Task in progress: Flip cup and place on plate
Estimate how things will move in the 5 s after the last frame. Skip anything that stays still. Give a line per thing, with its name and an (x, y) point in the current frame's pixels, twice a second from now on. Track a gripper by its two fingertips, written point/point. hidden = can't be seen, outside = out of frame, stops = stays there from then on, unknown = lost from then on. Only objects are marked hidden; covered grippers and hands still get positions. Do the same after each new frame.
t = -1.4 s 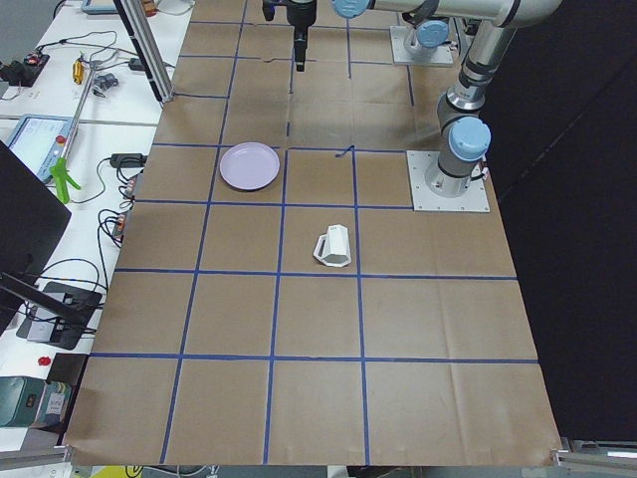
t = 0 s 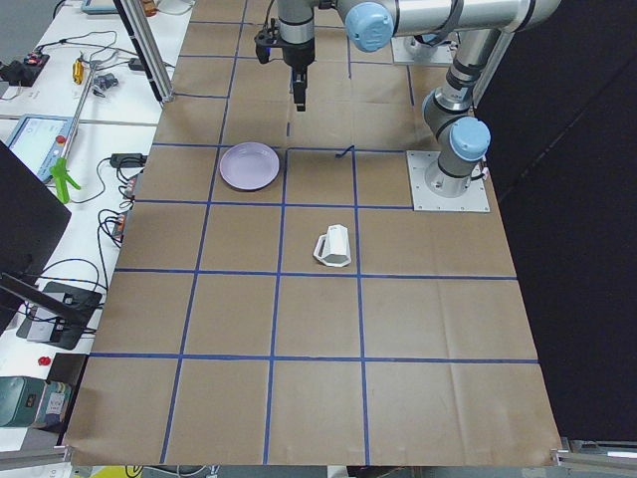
white faceted mug: (334, 246) (334, 246) (334, 246) (334, 246) (334, 246) (334, 246) (334, 246) (334, 246) (334, 237) (334, 227) (334, 216)
black robot gripper: (301, 111)/(301, 103) (320, 180)/(320, 172) (338, 231)/(339, 223) (351, 266)/(352, 259) (348, 256)/(349, 255) (346, 246)/(346, 252) (344, 240)/(344, 248) (344, 237)/(344, 243) (343, 229)/(343, 233) (342, 218)/(342, 223) (342, 208)/(342, 212)

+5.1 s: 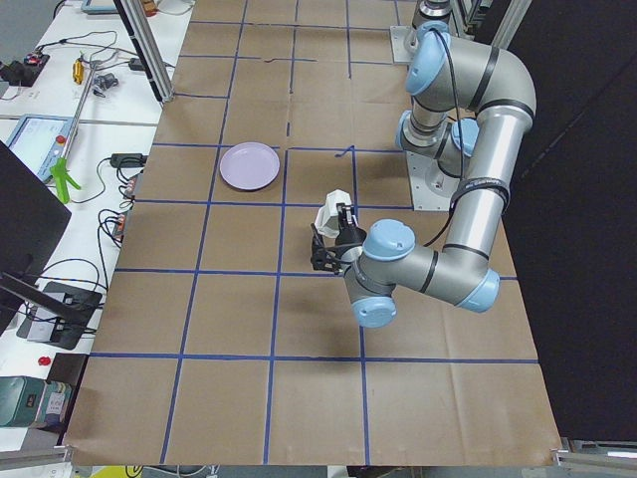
white faceted mug: (334, 213) (302, 181) (273, 150) (248, 119) (238, 120) (240, 142) (245, 150) (249, 156) stops
black robot gripper: (341, 205)/(341, 209) (308, 180)/(308, 179) (277, 151)/(277, 147) (255, 113)/(255, 109) (245, 111)/(245, 107) (246, 133)/(246, 129) (247, 142)/(248, 137) (249, 147)/(250, 141) (260, 125)/(260, 118) (271, 103)/(271, 96) (280, 79)/(280, 72)

